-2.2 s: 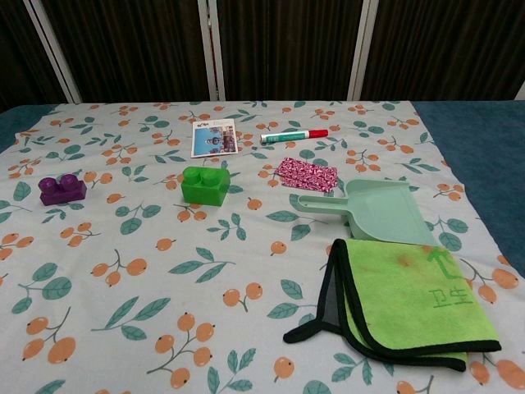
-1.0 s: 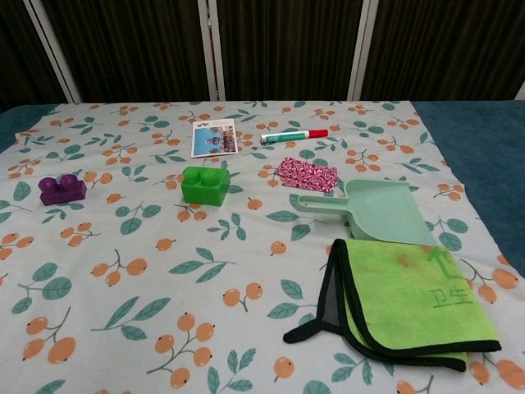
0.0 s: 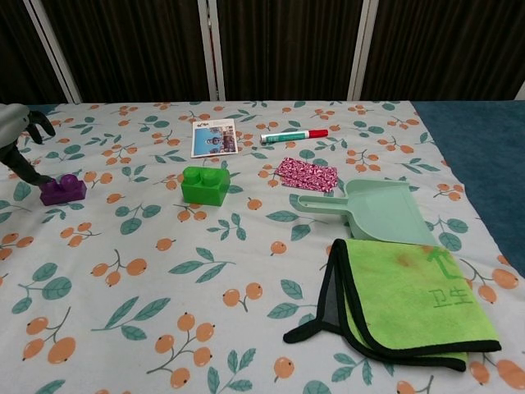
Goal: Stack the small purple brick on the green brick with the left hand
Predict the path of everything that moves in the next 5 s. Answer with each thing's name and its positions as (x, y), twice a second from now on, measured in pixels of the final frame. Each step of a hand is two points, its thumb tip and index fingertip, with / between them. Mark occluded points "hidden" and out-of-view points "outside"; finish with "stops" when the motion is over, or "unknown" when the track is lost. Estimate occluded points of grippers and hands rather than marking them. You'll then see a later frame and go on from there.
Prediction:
small purple brick: (62, 190) (62, 190) (62, 190) (62, 190) (63, 191) (64, 192) (62, 190) (68, 172) (105, 138) (155, 126) (175, 137)
left robot hand: (49, 180)/(53, 134) (53, 199)/(56, 155) (59, 212)/(63, 170) (64, 210)/(68, 173) (66, 211)/(72, 177) (66, 211)/(71, 179) (60, 207)/(68, 177) (67, 190)/(74, 161) (106, 156)/(112, 126) (157, 142)/(162, 110) (174, 151)/(184, 119)

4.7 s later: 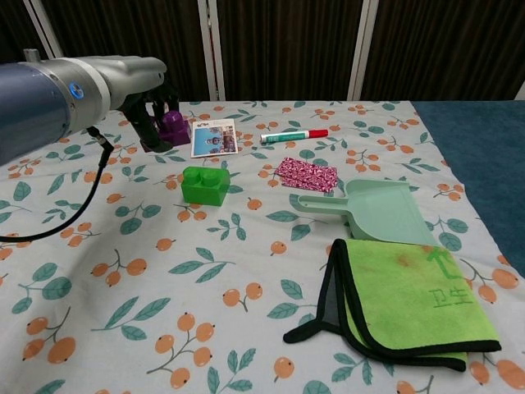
small purple brick: (166, 133) (181, 139) (195, 149) (203, 164) (206, 169) (202, 168) (197, 171) (192, 173) stops
green brick: (206, 186) (206, 186) (206, 186) (206, 186) (206, 187) (207, 187) (202, 188) (197, 188) stops
left robot hand: (169, 147)/(174, 114) (178, 153)/(191, 122) (189, 161)/(206, 134) (195, 177)/(214, 150) (197, 182)/(214, 155) (193, 181)/(212, 154) (189, 184)/(207, 157) (184, 187)/(202, 160) (181, 190)/(200, 164) (181, 192)/(201, 165) (183, 192)/(213, 149)

